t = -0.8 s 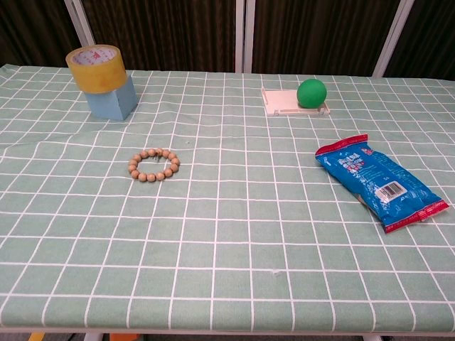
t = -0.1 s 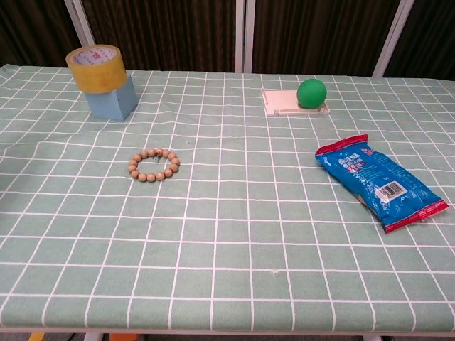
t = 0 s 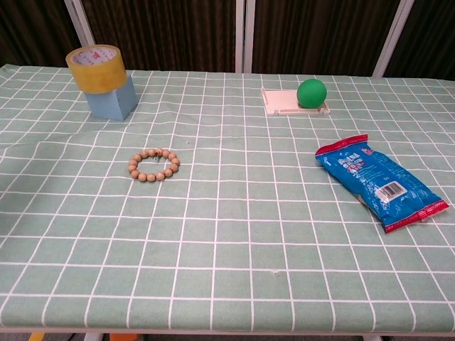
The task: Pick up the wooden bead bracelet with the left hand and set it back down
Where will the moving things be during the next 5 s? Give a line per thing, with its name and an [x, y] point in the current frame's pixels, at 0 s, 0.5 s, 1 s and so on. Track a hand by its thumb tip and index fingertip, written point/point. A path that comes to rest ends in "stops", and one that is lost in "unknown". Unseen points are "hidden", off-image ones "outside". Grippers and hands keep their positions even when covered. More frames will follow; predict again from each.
wooden bead bracelet: [154, 165] [154, 165] [154, 165] [154, 165] [155, 164] [150, 162] [138, 133] [129, 110] [127, 109] [126, 124] [124, 132]
left robot hand: outside outside [132, 185]/[158, 160] [138, 185]/[154, 169] [141, 181]/[149, 172] [140, 173]/[148, 165] [132, 126]/[135, 124] [117, 82]/[124, 92] [105, 69]/[125, 89] [120, 91]/[123, 111] [127, 98]/[117, 124]

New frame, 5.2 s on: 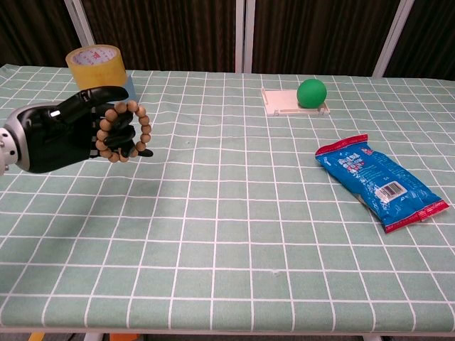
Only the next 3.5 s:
wooden bead bracelet: [124, 131] [121, 132] [122, 132] [134, 126] [138, 106] [133, 109] [139, 180] [139, 180]
left robot hand: [127, 94]/[115, 124] [125, 101]/[112, 126] [120, 103]/[112, 127] [115, 106]/[127, 119] [103, 90]/[149, 94] [98, 94]/[149, 104] [112, 103]/[128, 102] outside

